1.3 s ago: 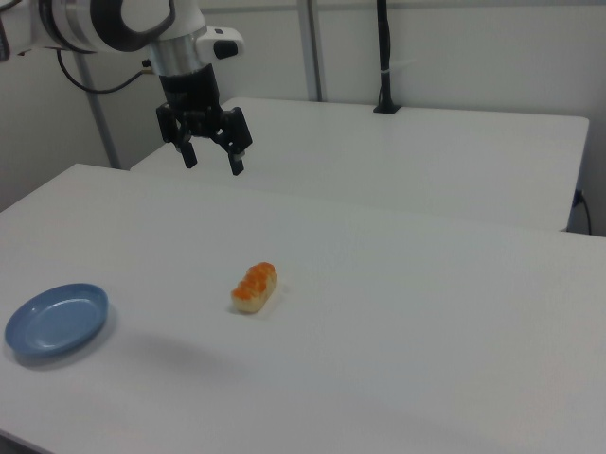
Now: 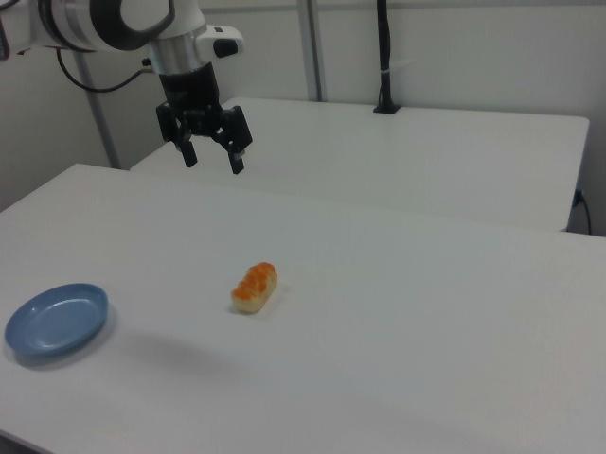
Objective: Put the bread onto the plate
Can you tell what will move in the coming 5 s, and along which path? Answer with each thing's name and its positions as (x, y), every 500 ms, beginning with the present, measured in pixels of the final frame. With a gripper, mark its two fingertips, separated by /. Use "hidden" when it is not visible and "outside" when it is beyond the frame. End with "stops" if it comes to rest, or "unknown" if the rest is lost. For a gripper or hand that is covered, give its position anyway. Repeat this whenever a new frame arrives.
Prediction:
gripper: (239, 172)/(196, 167) (239, 172)/(196, 167) (239, 172)/(196, 167) (239, 173)/(196, 168) (239, 174)/(196, 168) (241, 176)/(198, 170) (246, 177)/(203, 173) (257, 180)/(211, 180) (270, 211)/(224, 210) (278, 245)/(238, 241) (272, 268)/(234, 262)

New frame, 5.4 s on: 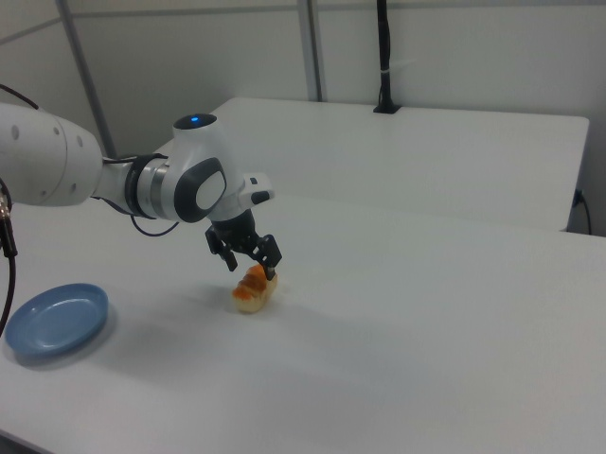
orange-topped bread roll: (255, 288) (213, 271) (172, 255) (125, 247) (61, 268) (47, 290) (62, 310) (68, 318) stops
gripper: (272, 278)/(236, 271) (265, 286)/(242, 282) (236, 267)/(217, 265) (131, 235)/(110, 234) (59, 258)/(42, 254) (48, 291)/(33, 285) (70, 308)/(53, 302) (77, 304)/(48, 294) (125, 225)/(96, 217) (196, 182)/(161, 174) (245, 175)/(201, 166)

